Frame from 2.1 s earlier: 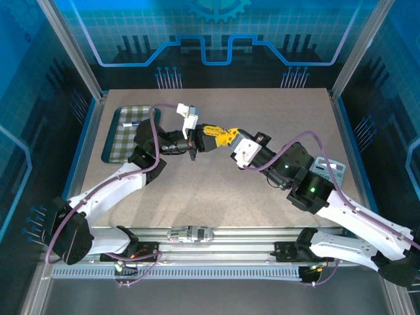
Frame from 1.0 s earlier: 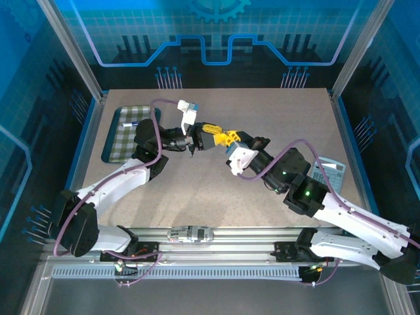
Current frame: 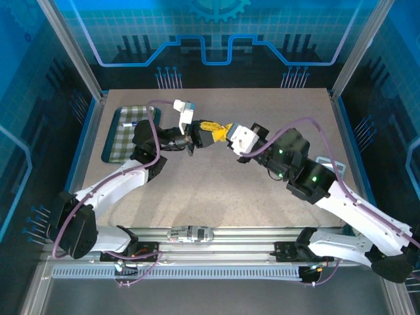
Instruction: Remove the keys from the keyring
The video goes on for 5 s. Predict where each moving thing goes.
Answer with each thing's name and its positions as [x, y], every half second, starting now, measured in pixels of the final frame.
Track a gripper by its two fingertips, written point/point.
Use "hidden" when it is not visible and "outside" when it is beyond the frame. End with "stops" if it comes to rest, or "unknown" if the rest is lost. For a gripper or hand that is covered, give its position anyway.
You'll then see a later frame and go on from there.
keyring with key and yellow tag: [224, 131] [223, 133] [222, 137] [221, 140] [220, 140] [220, 139] [223, 138] [226, 134] [226, 132] [227, 136] [229, 139]
robot's left gripper: [224, 130]/[224, 131] [223, 138]/[223, 138] [218, 135]/[221, 146] [215, 132]/[219, 146] [223, 134]/[227, 149] [225, 132]/[228, 141] [226, 136]/[226, 137] [226, 134]/[227, 140] [228, 131]/[230, 137] [229, 132]/[229, 133] [231, 136]/[231, 137]
robot's right gripper: [226, 128]/[226, 128] [225, 134]/[225, 134] [222, 139]/[222, 139] [224, 140]/[224, 139] [223, 141]/[223, 141] [221, 142]/[222, 142] [224, 138]/[224, 138] [228, 133]/[228, 133] [227, 133]/[227, 133] [229, 132]/[229, 132] [232, 139]/[232, 138]

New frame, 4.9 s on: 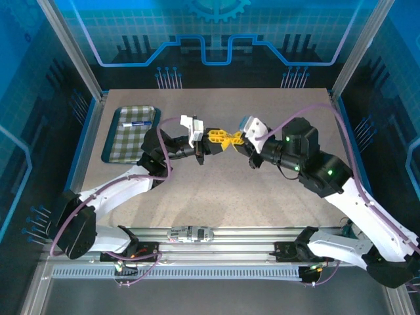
robot's right gripper: [233, 138]/[233, 138] [232, 138]/[232, 138] [232, 140]/[232, 140] [232, 141]/[232, 140] [232, 143]/[232, 143] [230, 140]/[230, 140] [229, 137]/[229, 137] [227, 136]/[227, 135] stops

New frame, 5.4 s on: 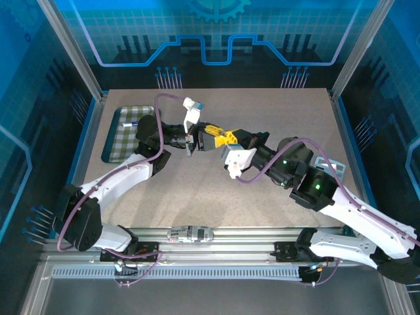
robot's left gripper: [228, 139]/[228, 139] [227, 138]/[227, 142] [227, 135]/[228, 145] [228, 139]/[228, 152] [228, 138]/[229, 154] [225, 133]/[228, 159] [197, 115]/[208, 130] [206, 103]/[208, 111] [216, 113]/[213, 117] [222, 119]/[218, 123] [226, 121]/[223, 124]
robot's right gripper: [225, 134]/[225, 134] [225, 136]/[225, 136] [226, 137]/[226, 136] [226, 136]/[227, 135] [228, 136]/[229, 135] [234, 132]/[235, 132] [238, 127]/[238, 127] [224, 135]/[224, 135] [228, 125]/[228, 125] stops

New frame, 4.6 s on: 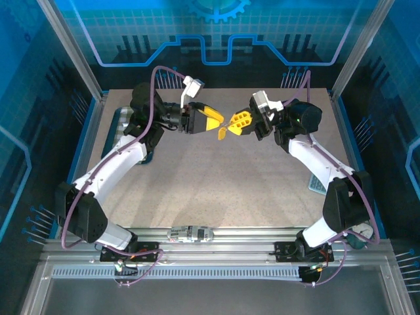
keyring with key and yellow tag: [223, 131] [223, 131] [224, 130] [226, 129] [222, 125] [220, 129] [220, 132] [218, 136] stops
robot's left gripper: [223, 119]/[220, 123] [227, 121]/[223, 124] [228, 122]/[226, 123] [227, 118]/[227, 118] [220, 115]/[220, 115] [200, 103]/[199, 106] [184, 106]/[190, 105] [204, 129]/[214, 139] [210, 140]/[216, 148] [213, 138]/[219, 147] [215, 138]/[219, 144]
robot's right gripper: [229, 127]/[229, 126] [229, 127]/[229, 127] [229, 128]/[228, 127] [228, 125]/[228, 125] [229, 123]/[229, 122] [224, 122]/[224, 122] [221, 132]/[221, 131] [219, 137]/[219, 137] [221, 136]/[221, 136] [220, 137]/[220, 137] [218, 139]/[218, 139]

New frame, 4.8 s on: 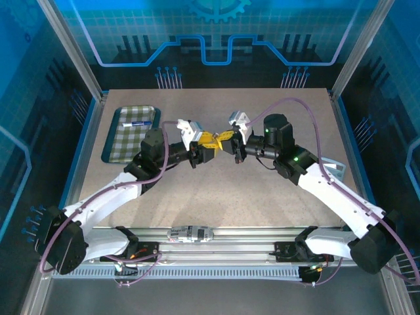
robot's left gripper: [214, 137]/[219, 145] [215, 137]/[219, 145] [213, 136]/[218, 145] [209, 133]/[217, 144] [206, 129]/[214, 140] [211, 136]/[215, 143] [214, 140]/[214, 140] [213, 140]/[213, 140] [213, 142]/[213, 143] [209, 138]/[217, 154] [212, 131]/[221, 147]

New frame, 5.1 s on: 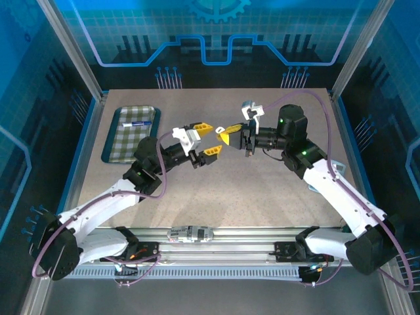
keyring with key and yellow tag: [220, 133] [220, 133] [220, 131] [221, 133] [221, 136] [220, 139] [219, 141] [219, 143] [219, 143] [220, 142] [222, 139]
robot's left gripper: [213, 128]/[222, 145] [220, 124]/[227, 139] [224, 131]/[226, 136] [224, 135]/[224, 135] [222, 135]/[222, 136] [222, 136]/[222, 136] [222, 137]/[222, 138] [218, 132]/[221, 142] [214, 129]/[221, 147] [218, 127]/[226, 148] [222, 128]/[229, 144]
robot's right gripper: [222, 135]/[222, 134] [222, 135]/[222, 135] [222, 133]/[222, 133] [223, 134]/[223, 134] [226, 138]/[226, 138] [226, 140]/[227, 140] [227, 143]/[227, 142] [222, 139]/[222, 138] [221, 142]/[221, 142] [223, 140]/[223, 140] [226, 137]/[226, 136]

